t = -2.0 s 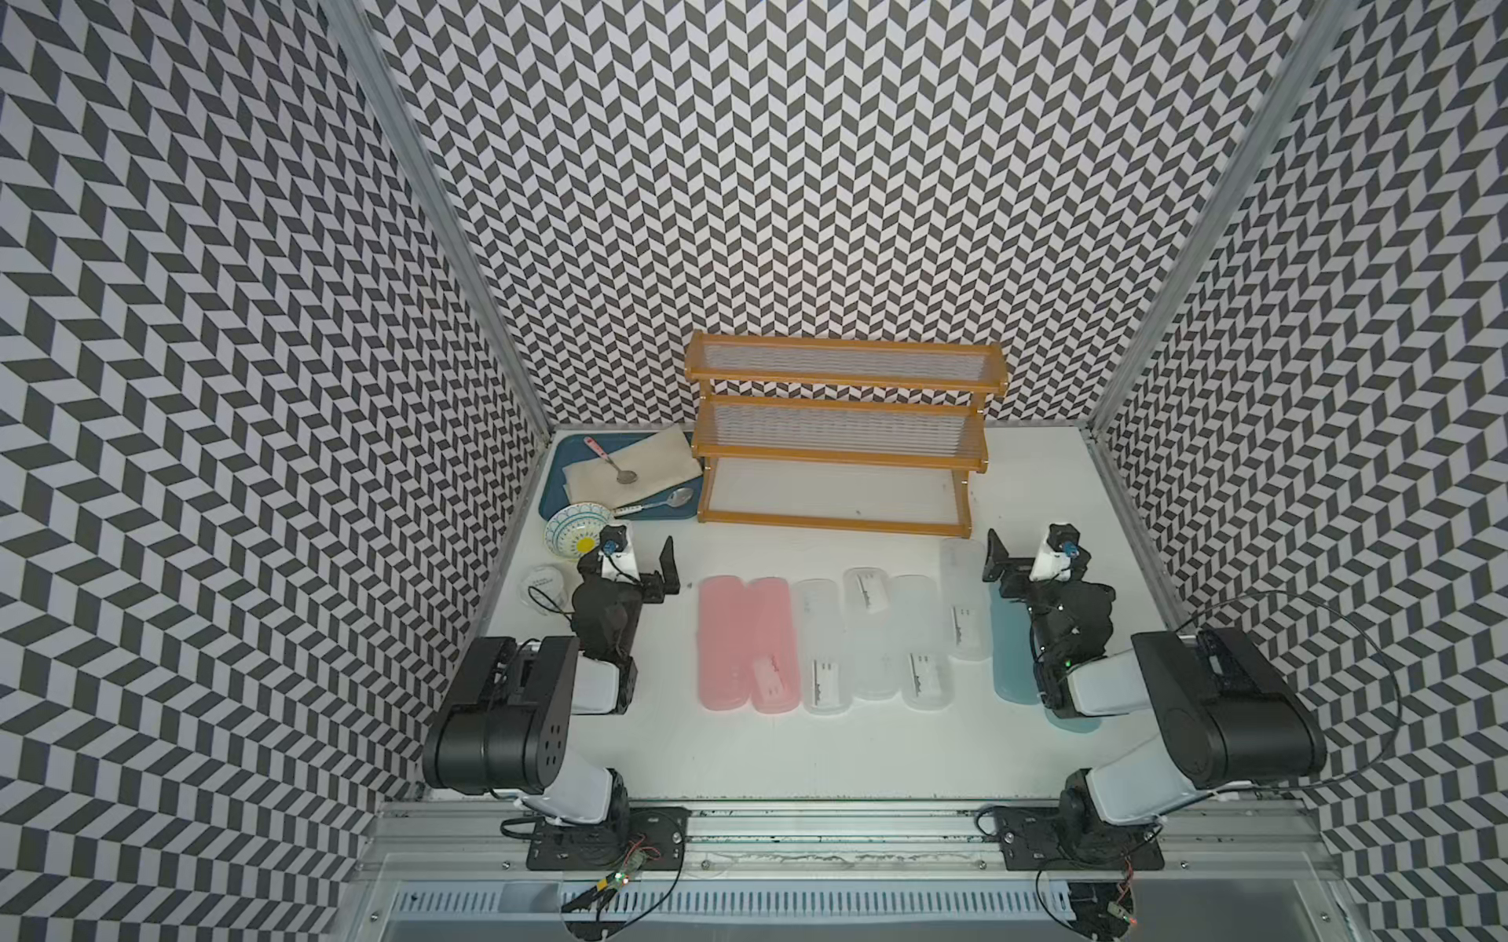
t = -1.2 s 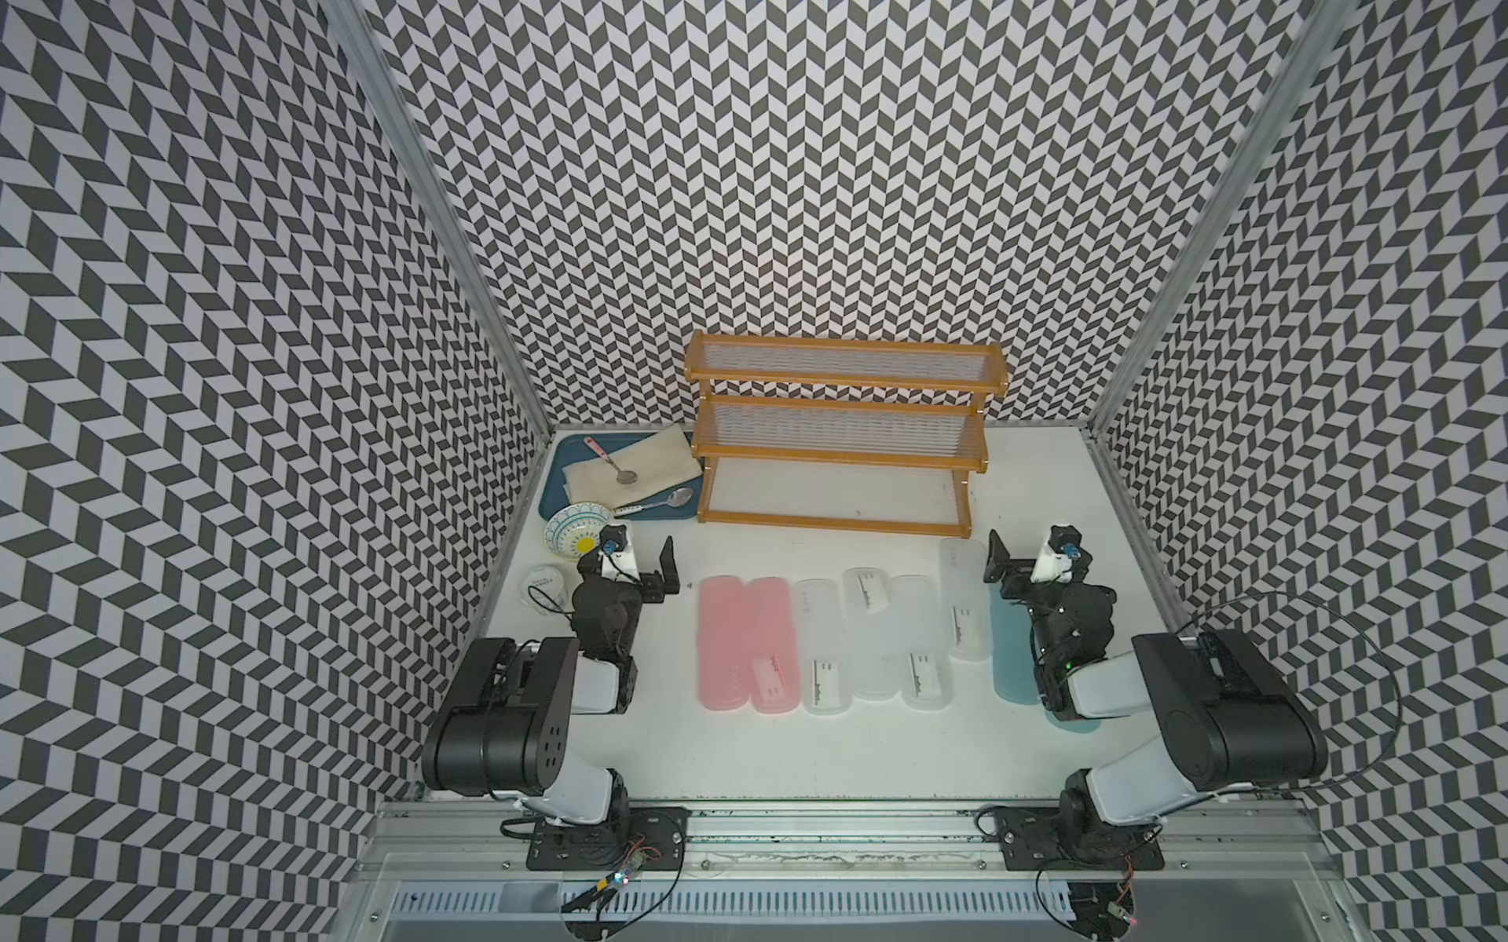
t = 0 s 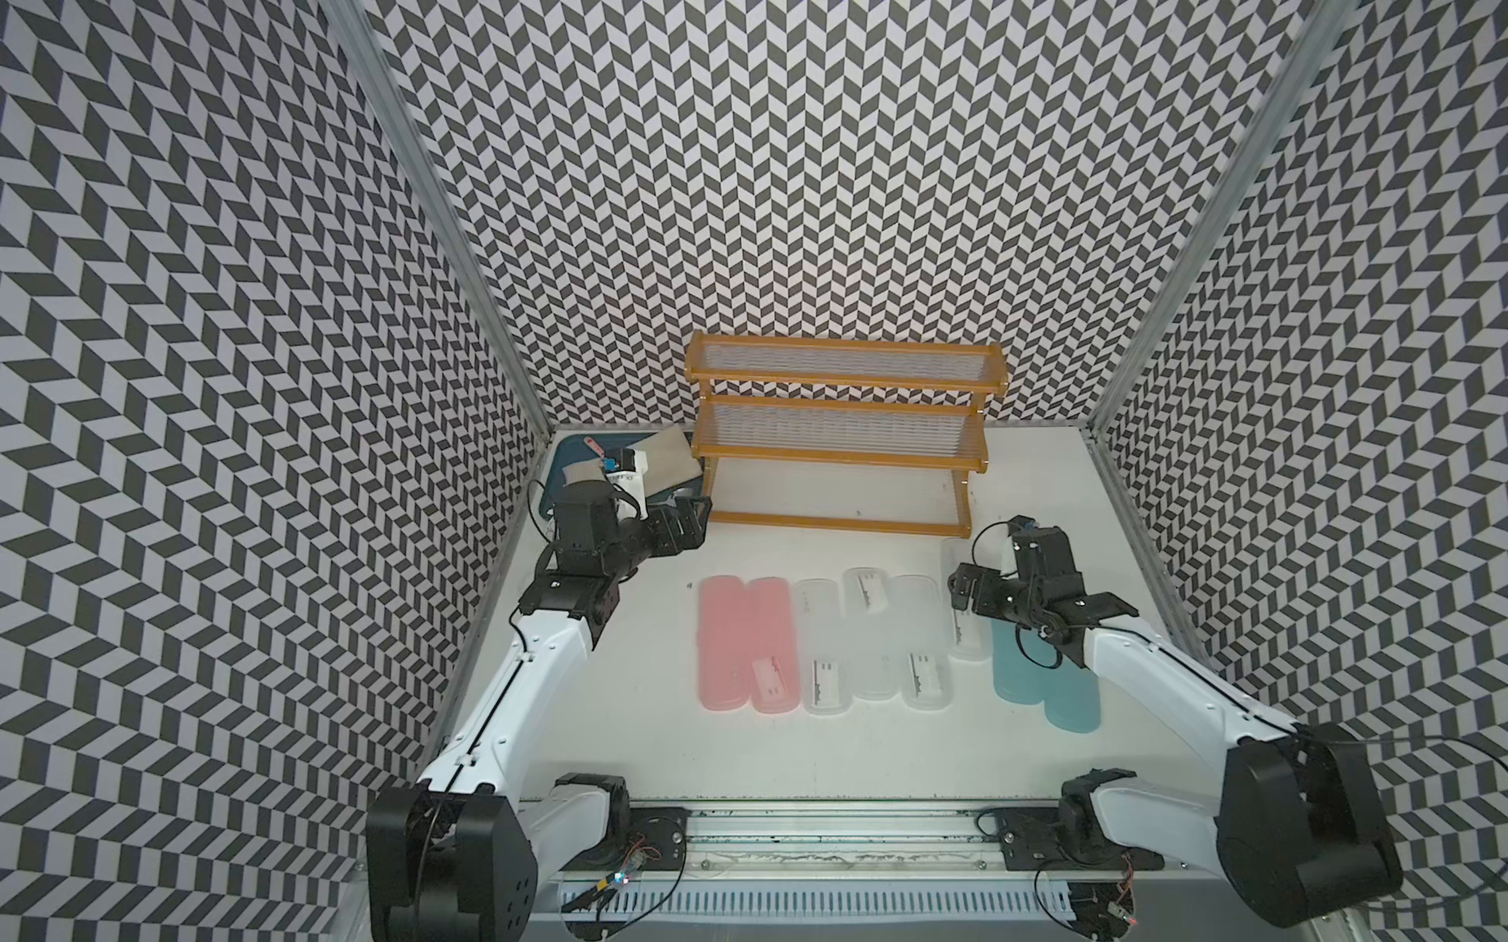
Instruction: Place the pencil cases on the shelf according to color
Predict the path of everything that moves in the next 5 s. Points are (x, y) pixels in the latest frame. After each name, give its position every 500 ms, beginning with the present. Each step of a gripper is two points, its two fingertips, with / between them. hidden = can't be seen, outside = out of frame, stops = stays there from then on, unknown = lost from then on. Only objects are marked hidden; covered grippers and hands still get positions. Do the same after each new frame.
clear pencil case: (966, 598) (964, 598) (939, 602) (929, 610) stops
clear pencil case: (921, 641) (921, 641) (901, 646) stops
clear pencil case: (870, 633) (870, 633) (849, 637) stops
clear pencil case: (820, 645) (820, 645) (799, 651) stops
pink pencil case with label: (770, 643) (770, 643) (750, 647) (739, 648) stops
pink pencil case: (721, 641) (721, 641) (700, 641) stops
robot's left gripper: (658, 508)/(709, 501) (665, 519)/(715, 512) (667, 524)/(717, 518) (669, 526)/(719, 521) (681, 530)/(730, 526) (687, 534)/(734, 530) (691, 534)/(738, 531) stops
robot's right gripper: (949, 582)/(1004, 592) (933, 602)/(984, 609) (910, 605)/(959, 609) (942, 598)/(998, 611) (973, 598)/(1028, 616) (954, 592)/(1008, 608) (984, 607)/(1042, 626) (974, 603)/(1028, 621) (964, 612)/(1020, 631) (957, 628)/(1013, 647) (975, 605)/(1029, 624)

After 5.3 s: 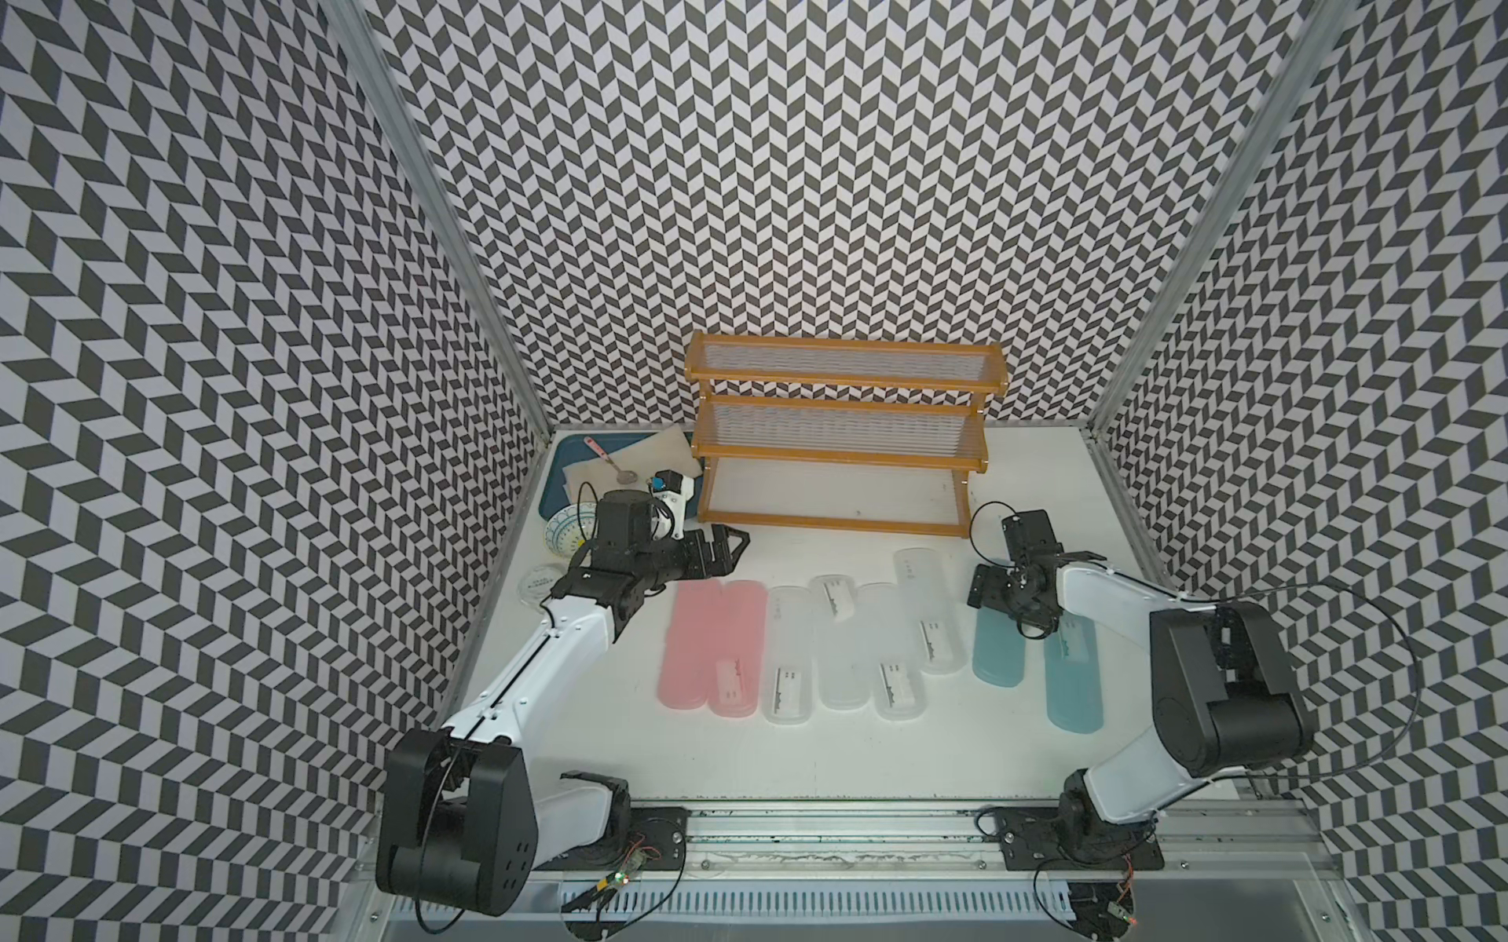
teal pencil case: (999, 622) (997, 623) (994, 625) (992, 626) (987, 578) (969, 469) (955, 362) (951, 337) (950, 350) stops
robot's left gripper: (703, 542)/(749, 538) (710, 550)/(756, 546) (711, 546)/(757, 544) (715, 546)/(760, 544) (704, 524)/(751, 528) (707, 427)/(754, 430) (719, 434)/(765, 436) (726, 451)/(769, 452) (728, 452)/(770, 453) (730, 457)/(772, 457) (743, 466)/(789, 472)
robot's right gripper: (976, 596)/(1028, 612) (965, 613)/(1023, 632) (963, 634)/(1023, 655) (968, 644)/(1020, 662) (958, 616)/(1007, 630) (945, 503)/(994, 513) (920, 391)/(970, 395) (935, 357)/(982, 361) (932, 367)/(985, 373) (940, 360)/(999, 369) (996, 473)/(1062, 489)

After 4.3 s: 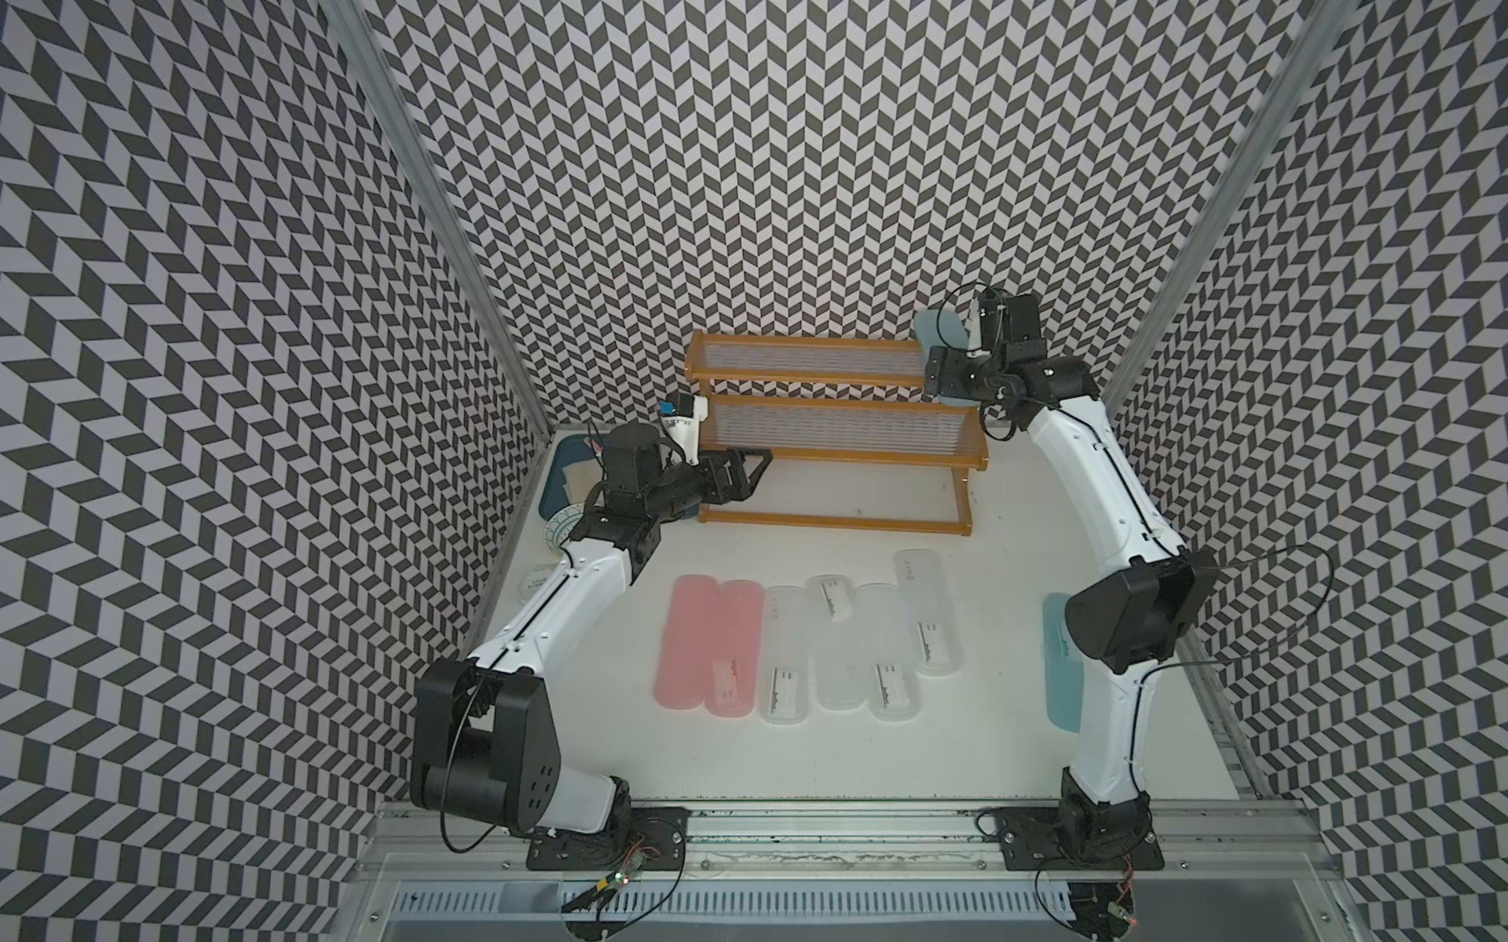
teal pencil case with label: (1070, 662) (1070, 662) (1070, 662) (1070, 662) (1070, 662) (1070, 662) (1070, 662) (1070, 662) (1042, 653) (1031, 655) (1023, 653)
robot's left gripper: (729, 454)/(771, 455) (736, 465)/(779, 466) (743, 469)/(789, 476) (736, 484)/(783, 491) (739, 483)/(785, 490) (742, 489)/(788, 495) stops
robot's right gripper: (932, 367)/(986, 373) (987, 401)/(1054, 413) (989, 565)/(1053, 583) (1005, 597)/(1065, 624) (1019, 603)/(1073, 635) (980, 595)/(1029, 621) (1038, 575)/(1096, 607) (1039, 609)/(1095, 643) (999, 574)/(1045, 606) (983, 596)/(1040, 621) (981, 596)/(1037, 620)

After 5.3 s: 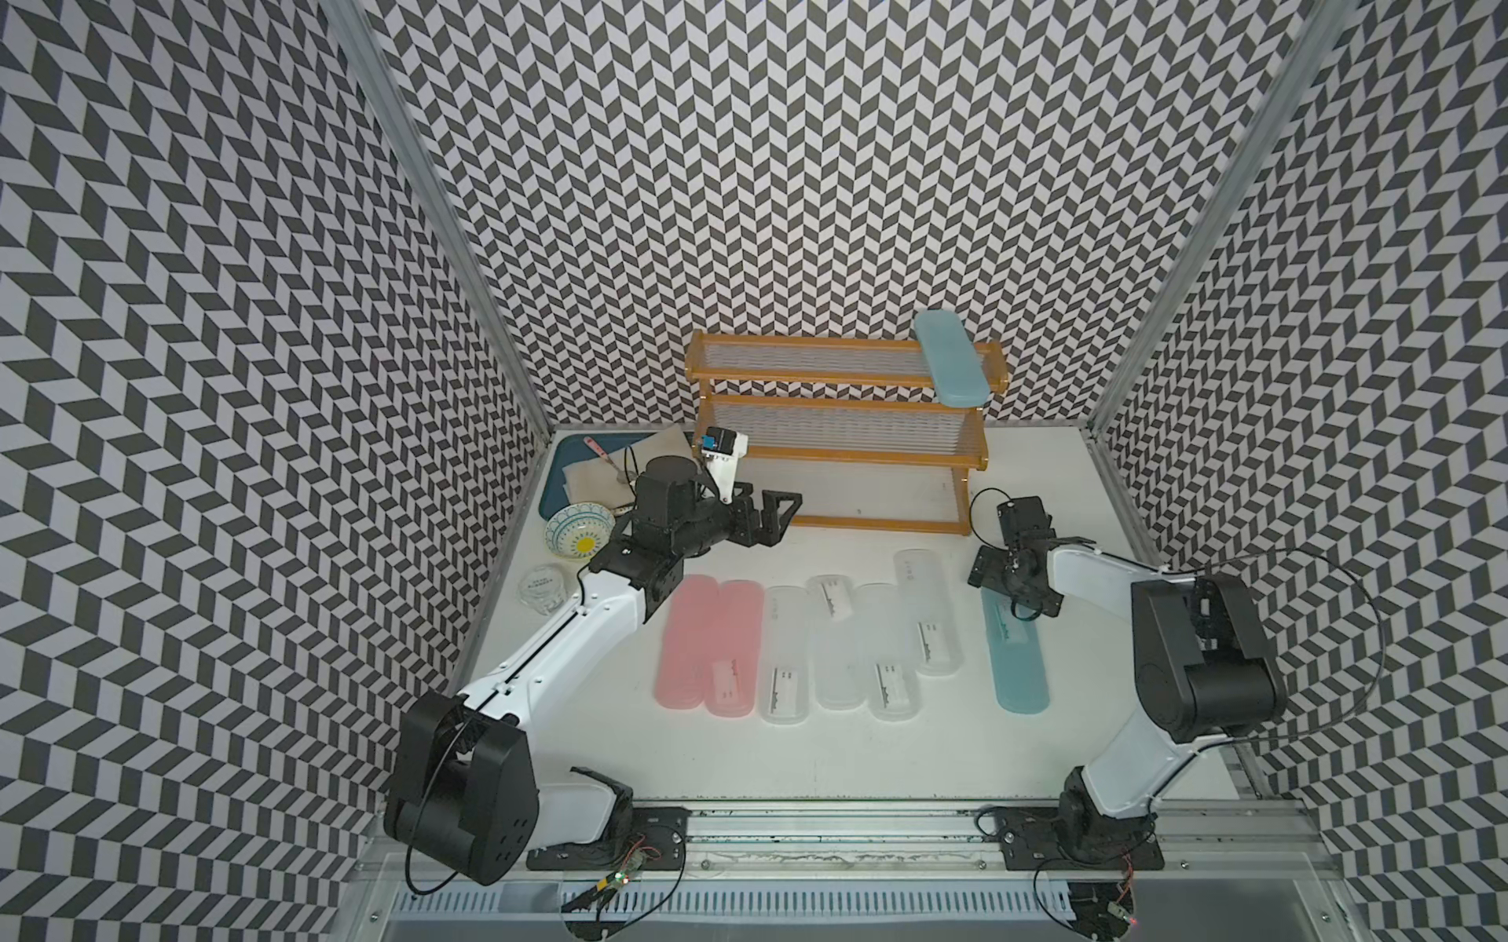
teal pencil case with label: (1013, 645) (1015, 649) (1014, 654) (1009, 651) (1006, 645) (1005, 642) (997, 624) (1001, 615) (1001, 617) (999, 619) (966, 532)
robot's right gripper: (982, 577)/(1036, 598) (991, 602)/(1048, 628) (980, 623)/(1037, 649) (974, 588)/(1026, 608) (979, 599)/(1037, 622) (978, 629)/(1036, 651) (976, 606)/(1022, 621) (985, 585)/(1045, 605) (976, 635)/(1034, 658) (976, 635)/(1023, 652) (940, 557)/(988, 569)

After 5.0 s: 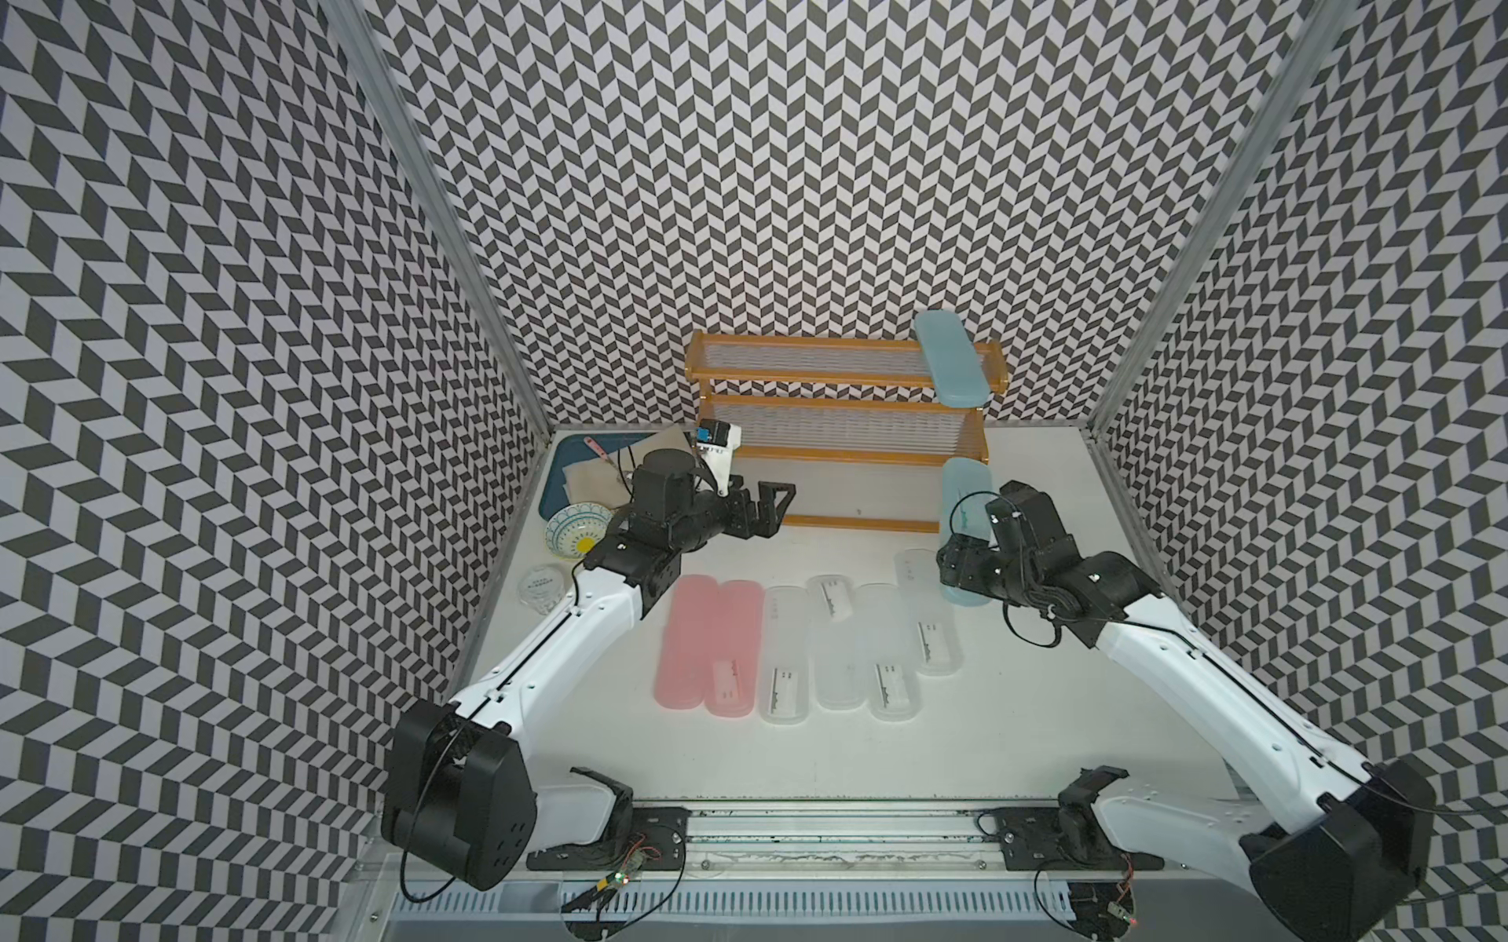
teal pencil case with label: (966, 532) (888, 424) (877, 355) (865, 347) stops
robot's left gripper: (743, 479)/(793, 489) (721, 399)/(776, 404) (724, 441)/(775, 445) (729, 447)/(779, 453) (733, 445)/(782, 451) (752, 450)/(803, 462) (721, 486)/(775, 489) (729, 517)/(784, 520) (718, 501)/(774, 507) (706, 493)/(760, 499) (679, 494)/(733, 492)
robot's right gripper: (940, 557)/(988, 569) (869, 461)/(916, 465) (844, 368)/(891, 373) (848, 361)/(894, 367) (842, 358)/(892, 366) (879, 359)/(936, 370) (941, 522)/(999, 529) (949, 589)/(1007, 595) (935, 604)/(993, 612) (929, 638)/(985, 649) (915, 645)/(970, 654)

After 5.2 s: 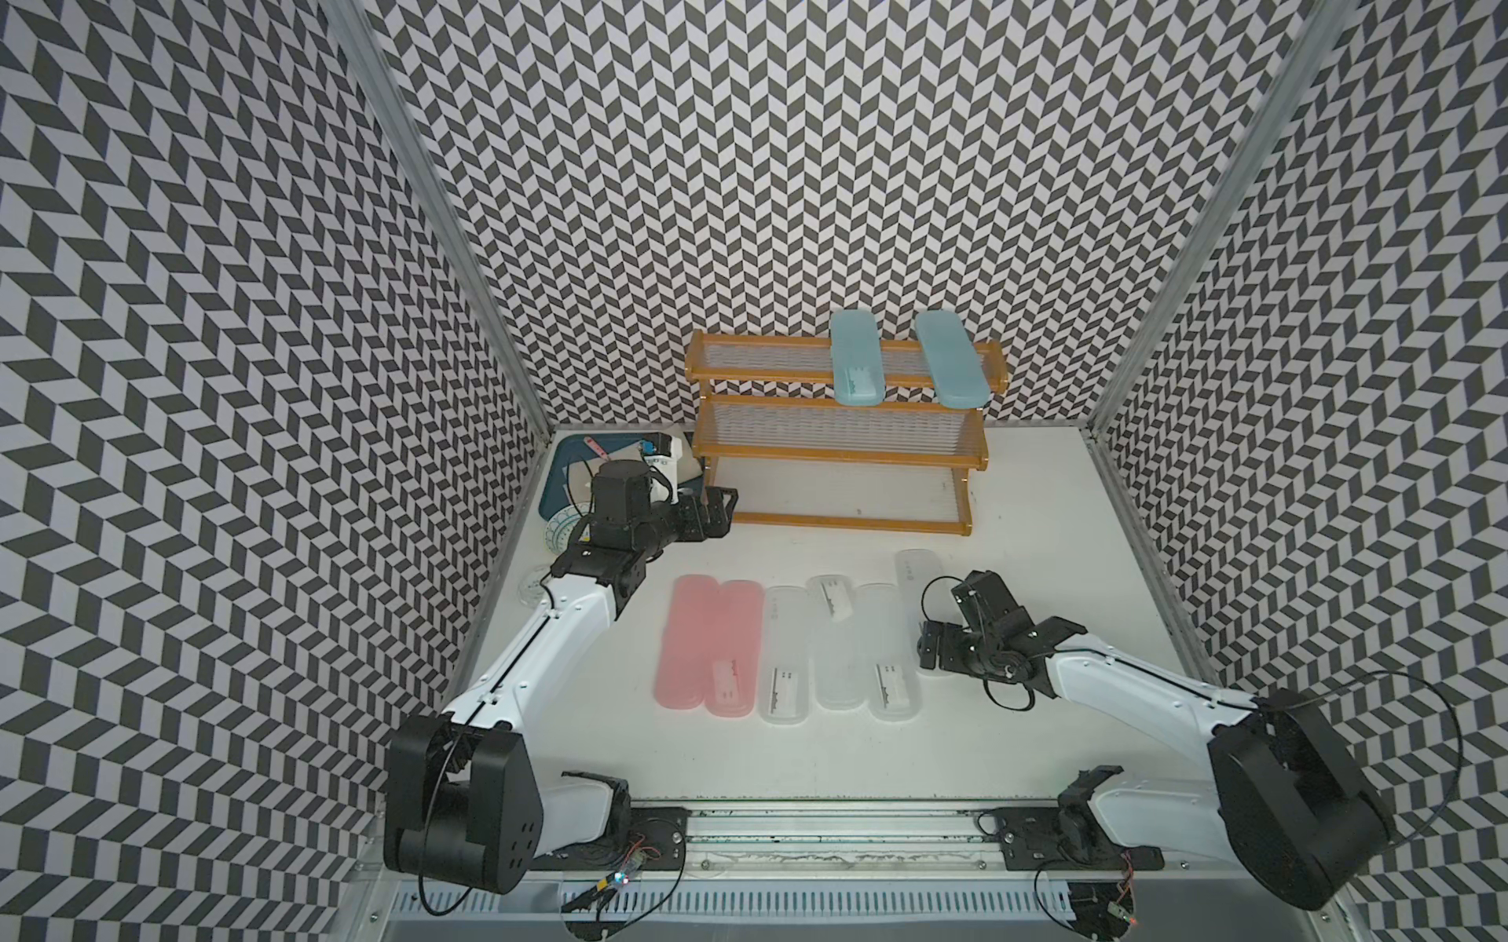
clear pencil case: (928, 612) (932, 608) (933, 608) (933, 609) (933, 612) (933, 615) (933, 615) (922, 576) (900, 504) (897, 468) (898, 450)
robot's left gripper: (684, 496)/(736, 494) (691, 499)/(741, 497) (692, 500)/(742, 498) (694, 502)/(743, 500) (694, 502)/(744, 500) (696, 503)/(745, 501) (697, 503)/(746, 501) (717, 473)/(768, 481) stops
robot's right gripper: (920, 647)/(976, 657) (926, 633)/(984, 641) (914, 635)/(971, 638) (918, 646)/(974, 649) (923, 650)/(967, 654) (915, 659)/(971, 661) (915, 662)/(965, 663) (925, 640)/(973, 643) (883, 548)/(931, 549) (879, 497)/(924, 499) (876, 473)/(920, 476)

